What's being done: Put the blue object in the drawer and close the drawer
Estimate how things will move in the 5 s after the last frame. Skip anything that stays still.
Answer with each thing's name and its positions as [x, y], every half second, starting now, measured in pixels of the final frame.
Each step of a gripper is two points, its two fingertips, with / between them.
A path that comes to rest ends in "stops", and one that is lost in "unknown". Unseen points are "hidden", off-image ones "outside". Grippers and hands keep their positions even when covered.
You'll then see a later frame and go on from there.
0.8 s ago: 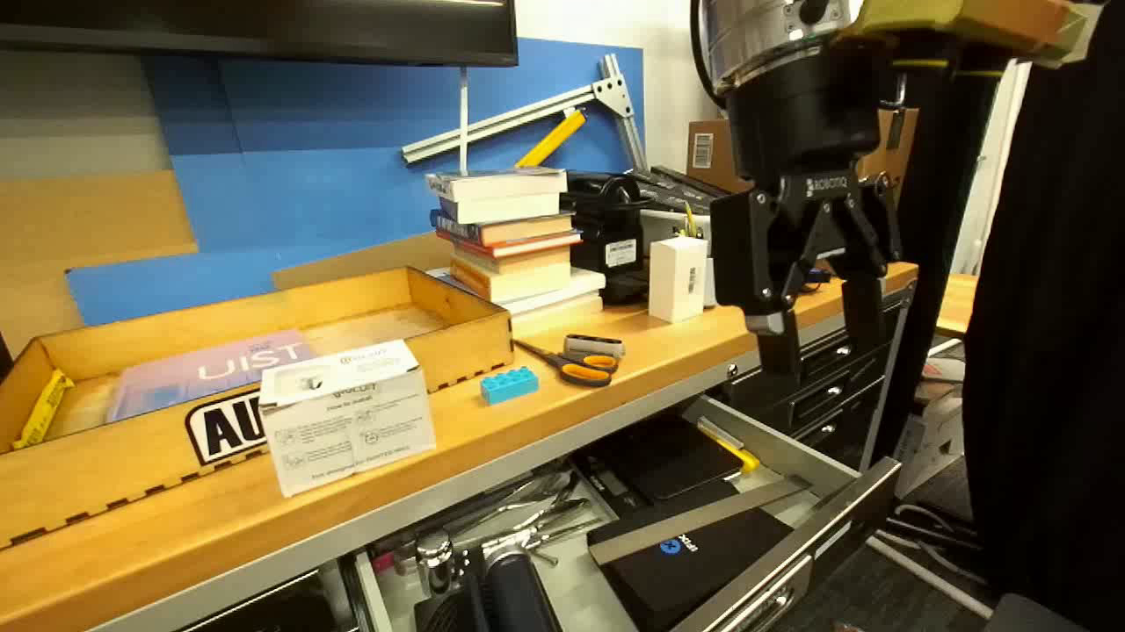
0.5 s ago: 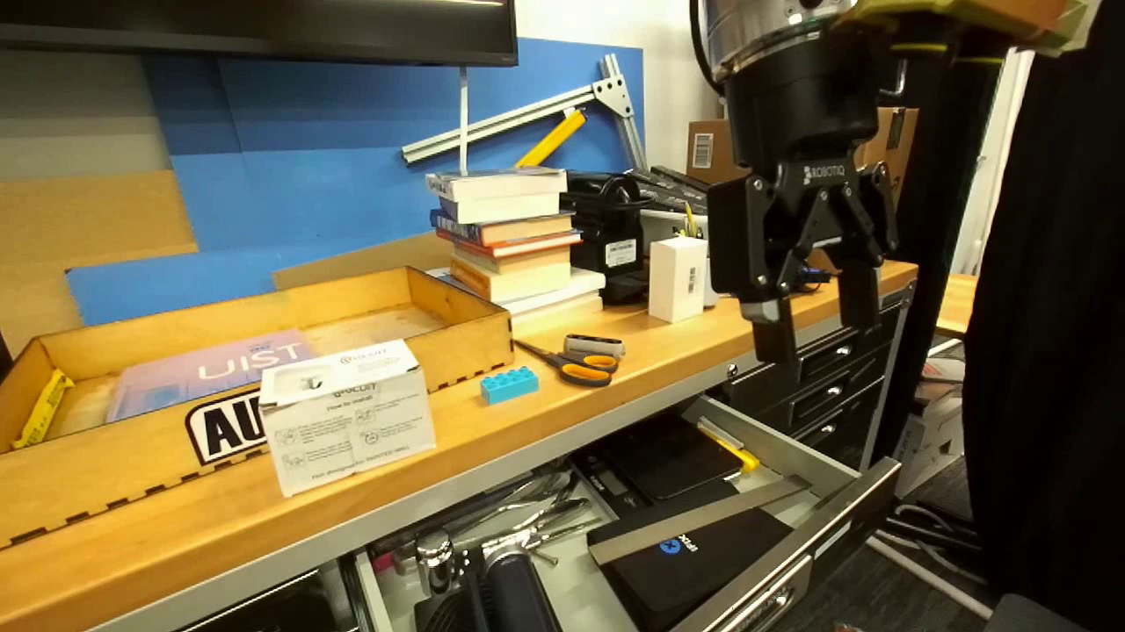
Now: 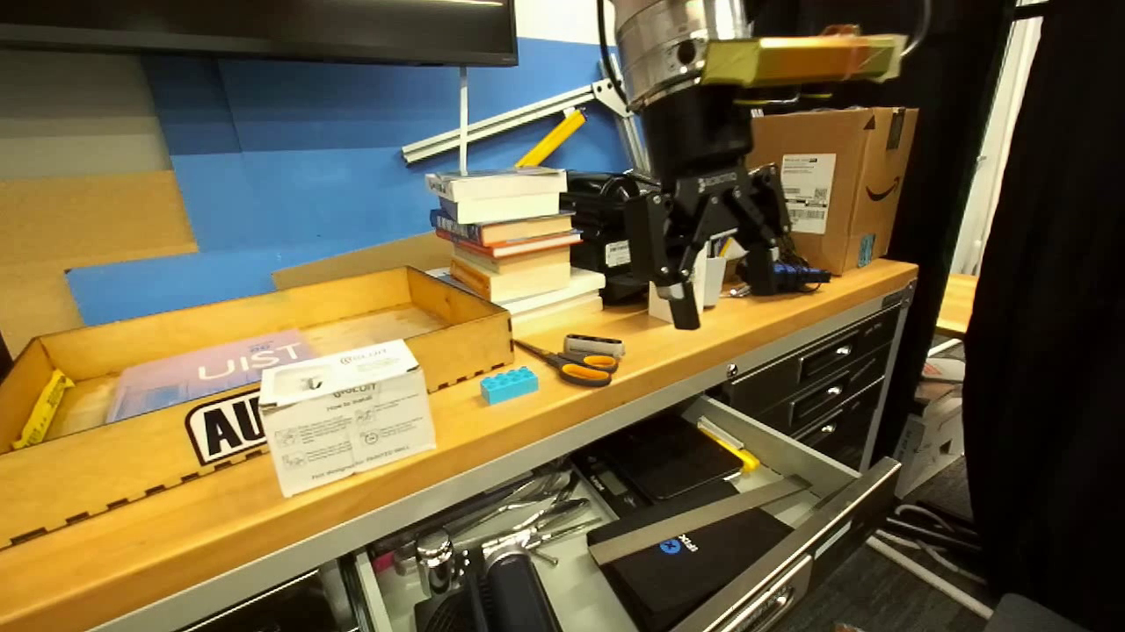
blue toy brick: [508, 384] [508, 384] [508, 384] [507, 384] [503, 384] [529, 407] [586, 451] [632, 510] [635, 514] [635, 514] [625, 507]
gripper: [762, 295]/[692, 327] [609, 297]/[546, 320] [536, 342]/[474, 362] [532, 370]/[468, 388] [525, 378]/[477, 389] [543, 395]/[492, 409] [607, 438]/[552, 453] [675, 467]/[602, 476] [778, 519]/[694, 538] [853, 582]/[762, 610] [829, 620]/outside

